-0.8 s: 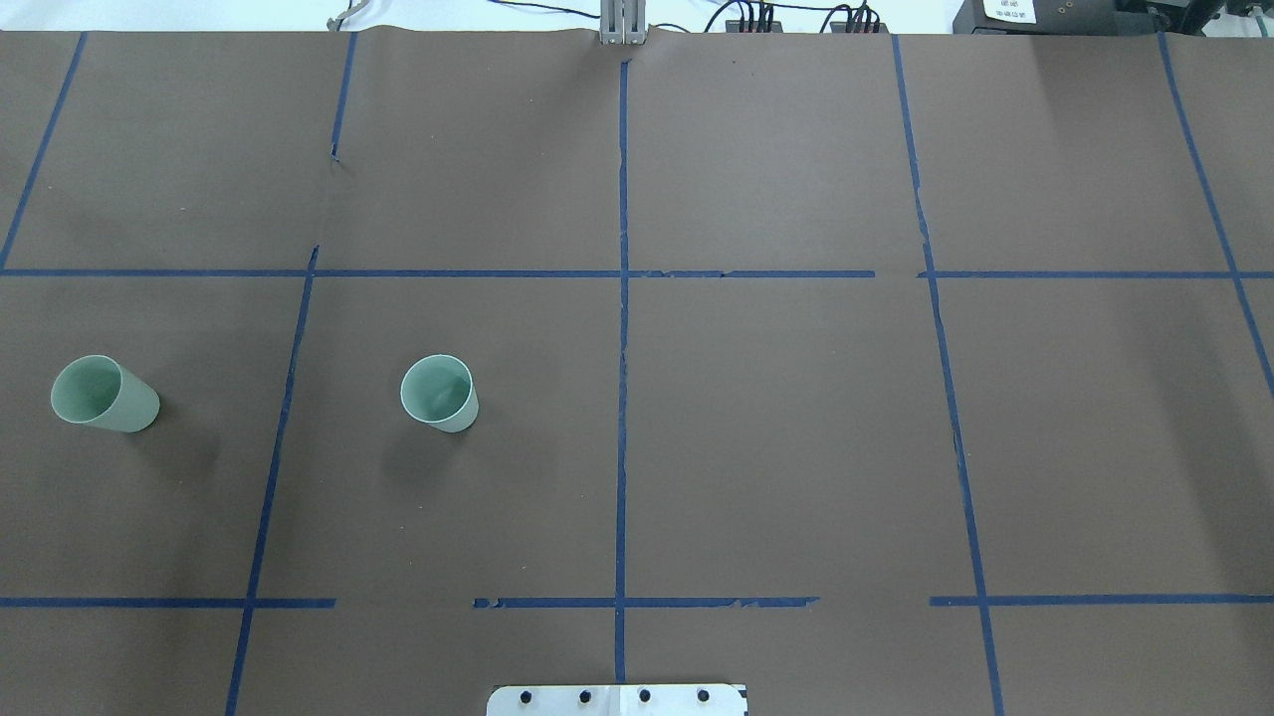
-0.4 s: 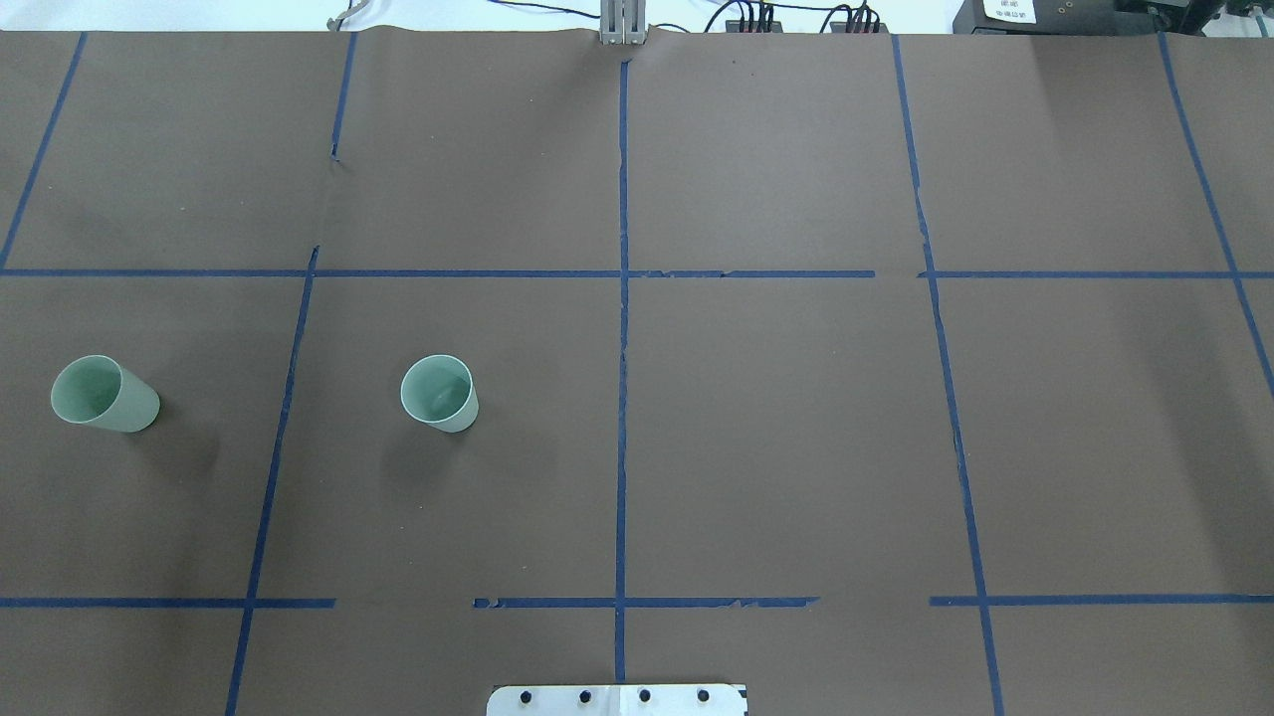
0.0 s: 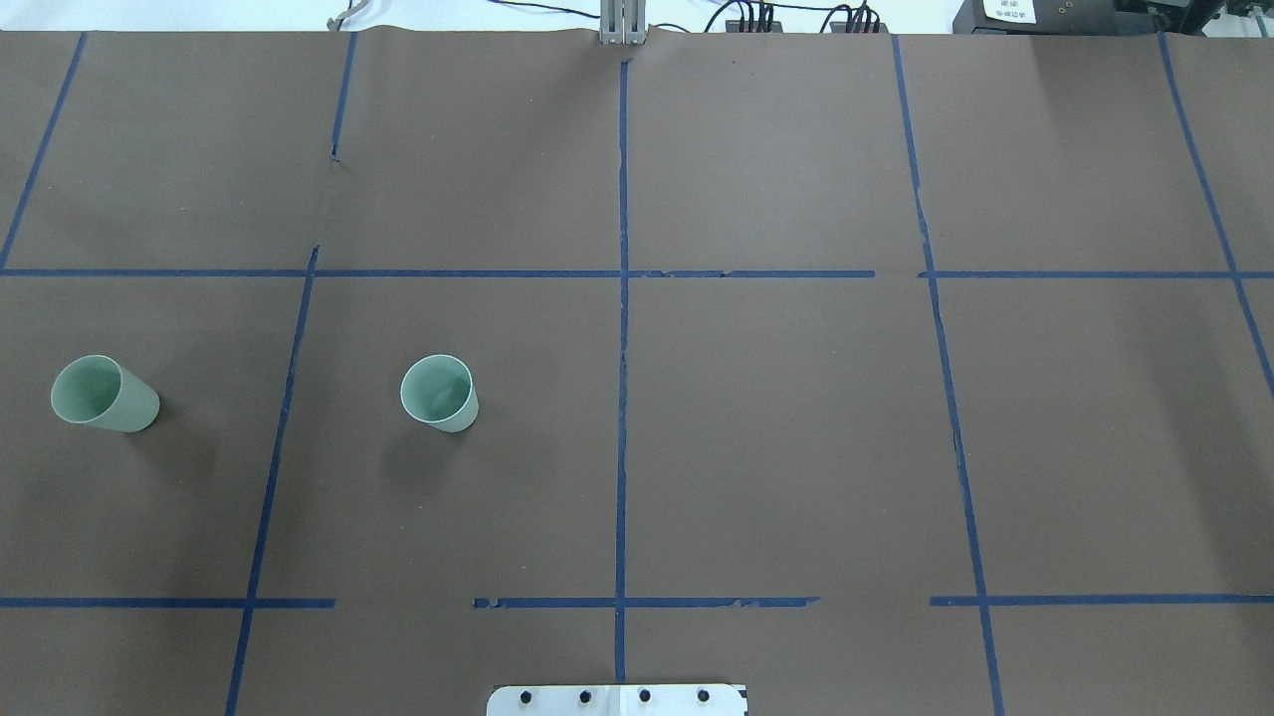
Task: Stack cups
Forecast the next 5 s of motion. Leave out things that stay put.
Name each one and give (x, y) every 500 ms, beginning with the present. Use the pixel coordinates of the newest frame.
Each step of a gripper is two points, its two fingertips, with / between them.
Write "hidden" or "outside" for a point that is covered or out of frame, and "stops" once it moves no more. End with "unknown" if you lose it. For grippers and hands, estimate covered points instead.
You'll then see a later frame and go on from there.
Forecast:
mint green cup: (104, 394) (104, 394) (104, 394) (104, 394) (104, 394) (105, 390) (120, 367) (199, 298) (337, 306) (405, 331) (416, 351)
robot's left gripper: outside outside outside/(21, 310) (9, 345)/(83, 345) (19, 376)/(90, 377) (62, 383)/(72, 383) (77, 361)/(79, 362) (149, 300)/(151, 300) (317, 310)/(319, 310) (367, 338)/(369, 337) (378, 354)/(380, 353)

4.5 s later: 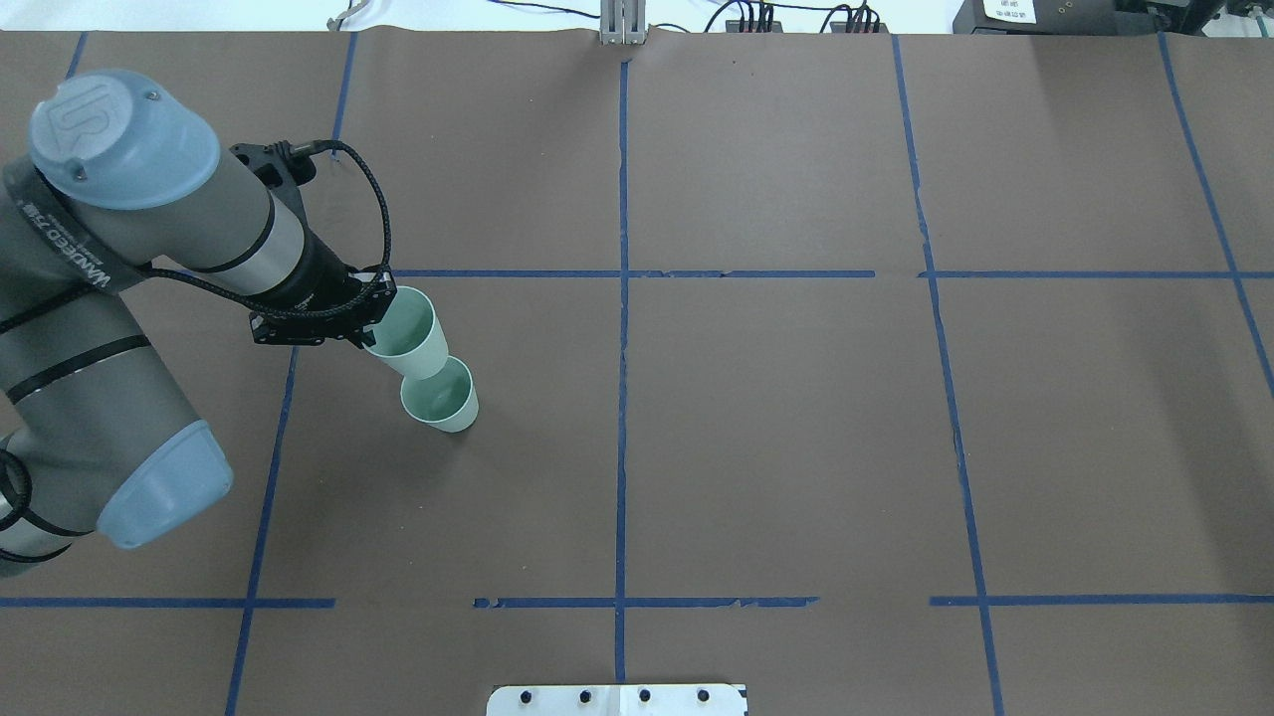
mint green cup: (406, 332) (416, 352) (426, 372) (434, 388) stops
robot's left gripper: (367, 338)/(369, 338) (378, 354)/(380, 354) (383, 369)/(389, 366) (356, 376)/(413, 357) (262, 327)/(349, 317) outside/(72, 287) outside outside stops

